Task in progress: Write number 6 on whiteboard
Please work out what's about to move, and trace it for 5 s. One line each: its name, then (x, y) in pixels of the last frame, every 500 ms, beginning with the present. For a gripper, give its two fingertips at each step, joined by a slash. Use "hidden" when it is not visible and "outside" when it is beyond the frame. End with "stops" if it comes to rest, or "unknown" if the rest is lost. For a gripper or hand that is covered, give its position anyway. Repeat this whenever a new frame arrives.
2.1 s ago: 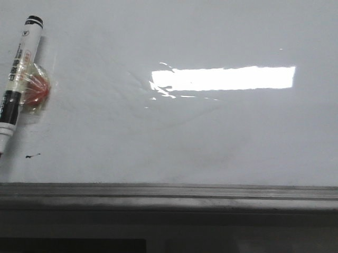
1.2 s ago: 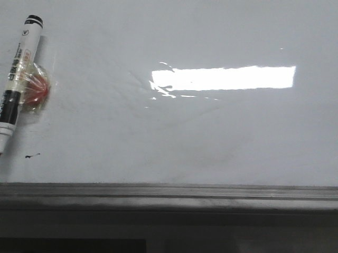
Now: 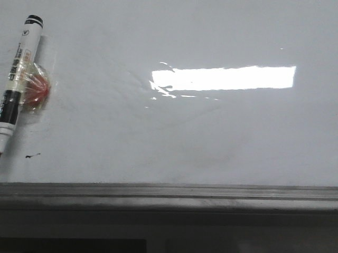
whiteboard marker with taped red magnet: (19, 84) (19, 84) (19, 84) (19, 84) (19, 84) (25, 84) (30, 83) (57, 91) (105, 86) (124, 88) (133, 92)
left gripper: outside outside outside outside outside outside (37, 108)/(16, 98) (55, 118)/(39, 100) (100, 120)/(85, 90) (118, 125)/(106, 90) (124, 125)/(114, 89)
right gripper: outside outside outside outside outside outside outside outside (177, 45)/(228, 61) (145, 48)/(194, 65) (143, 60)/(174, 71)

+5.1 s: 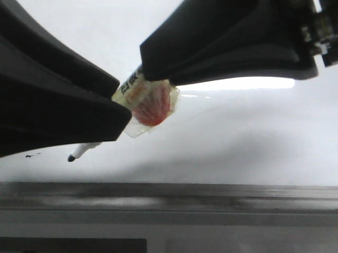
whiteboard marker with taped red magnet: (135, 92) (149, 26) (142, 24) (133, 50) (105, 57) (65, 61) (49, 73) (43, 68) (27, 53) (11, 63) (8, 80)
left gripper: (125, 124)/(116, 89) outside outside outside outside (17, 73)/(10, 39) (45, 124)/(27, 81) (47, 120)/(20, 85) (36, 101)/(8, 76) (25, 101)/(0, 84) (25, 113)/(0, 99)
right gripper: (143, 62)/(170, 73) outside (140, 11)/(162, 21) (138, 20)/(160, 30) (109, 23)/(137, 34) (67, 20)/(103, 32) (47, 26)/(88, 39) (27, 22)/(95, 41) (4, 14)/(109, 41) (1, 7)/(109, 37) (0, 2)/(108, 34)

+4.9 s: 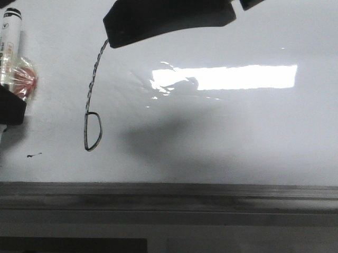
whiteboard marker with taped red magnet: (8, 79) (12, 81) (22, 82) stops
left gripper: (24, 112)/(0, 99) (33, 111)/(1, 103) (52, 100)/(4, 112) (42, 67)/(2, 95) outside outside outside outside outside outside outside
right gripper: (0, 2)/(108, 34) (0, 1)/(108, 33) (0, 1)/(107, 33) (18, 6)/(97, 28) outside outside outside outside outside outside outside

